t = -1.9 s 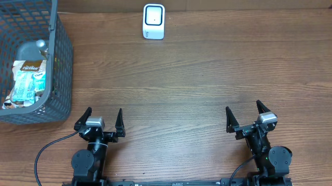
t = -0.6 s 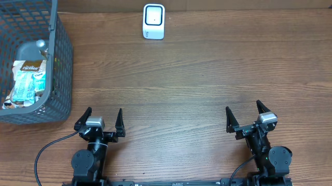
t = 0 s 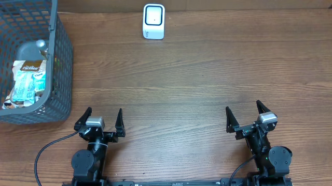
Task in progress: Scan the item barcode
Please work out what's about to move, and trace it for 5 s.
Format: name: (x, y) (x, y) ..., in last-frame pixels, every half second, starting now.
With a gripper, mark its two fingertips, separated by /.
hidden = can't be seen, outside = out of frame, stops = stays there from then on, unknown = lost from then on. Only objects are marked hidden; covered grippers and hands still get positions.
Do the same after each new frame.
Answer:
robot's left gripper: (92, 108)/(119, 110) (92, 108)/(119, 110) (92, 108)/(119, 110) (92, 108)/(119, 110) (92, 108)/(119, 110) (92, 108)/(119, 110) (92, 108)/(119, 110) (92, 108)/(119, 110) (92, 108)/(119, 110) (89, 106)/(117, 107) (49, 108)/(92, 110)

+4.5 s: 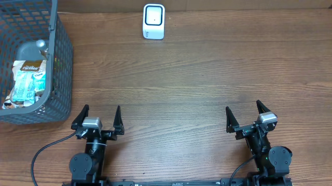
robot's left gripper: (89, 106)/(117, 107) (49, 108)/(92, 110) (1, 101)/(61, 104) (41, 74)/(86, 75) (62, 76)/(99, 76) (73, 76)/(107, 76) (66, 66)/(100, 62) (42, 56)/(78, 48) (31, 30)/(69, 24) (13, 24)/(54, 18) outside/(36, 25)

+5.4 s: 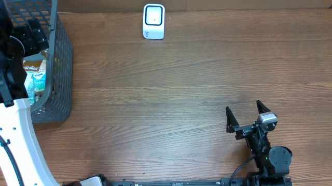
teal tissue pack: (40, 82) (40, 82) (40, 82) (40, 82) (40, 82) (40, 82) (41, 82) (41, 83) (41, 83) (30, 80) (12, 73)
robot's left gripper: outside/(34, 28) outside/(35, 35) outside/(27, 39) (0, 58)/(31, 48) (23, 78)/(48, 69) (35, 84)/(58, 75) (42, 85)/(62, 77) (42, 86)/(61, 79) (44, 86)/(58, 80) (41, 83)/(55, 77) outside/(15, 45)

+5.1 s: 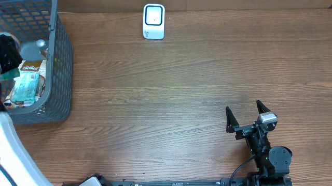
teal tissue pack: (9, 71) hidden (108, 85) (129, 85) (161, 92) (174, 98) (180, 102) (185, 104) (189, 106) stops
white jar with green lid: (6, 45) (46, 45) (93, 54) (133, 64) hidden hidden hidden hidden hidden hidden hidden
robot's left gripper: outside/(10, 42) (28, 50)/(52, 44) (83, 59)/(106, 59) (124, 62)/(145, 63) (154, 73)/(173, 73) (169, 85)/(187, 85) (172, 88)/(189, 88) (182, 92)/(198, 92) (182, 96)/(197, 97) stops

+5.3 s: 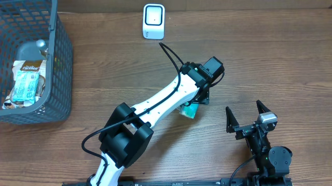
teal tissue pack: (190, 109) (200, 120) (204, 124) stops
yellow bottle with silver cap: (49, 54) (49, 54) (49, 54) (49, 54) (49, 54) (49, 54) (49, 54) hidden (17, 20) (23, 23) (76, 49)
robot's left gripper: (177, 97)/(199, 98) (174, 97)/(199, 99) (158, 47)/(187, 48) outside outside/(17, 7) (14, 43)/(43, 35) (35, 49)/(58, 44) (45, 50)/(53, 48) (16, 21)/(27, 20) outside (74, 45)/(85, 43)

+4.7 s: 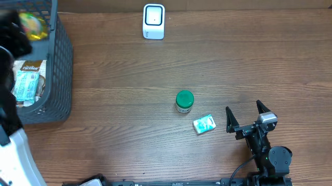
white jar with green lid: (184, 101) (184, 101) (184, 101) (184, 101) (186, 102) (189, 103) stops
yellow bottle with silver cap: (28, 25) (107, 66) (143, 80) (163, 86) (173, 89) (176, 89) (177, 86) (175, 83) stops
robot's left gripper: (8, 23)/(21, 18) (98, 55)/(109, 54) (133, 67)/(145, 65) (163, 77)/(173, 76) (165, 77)/(176, 75) (172, 80)/(182, 79) (171, 76)/(181, 75) (170, 75)/(180, 74) (162, 79)/(186, 77) (148, 47)/(178, 44) (101, 47)/(136, 39)

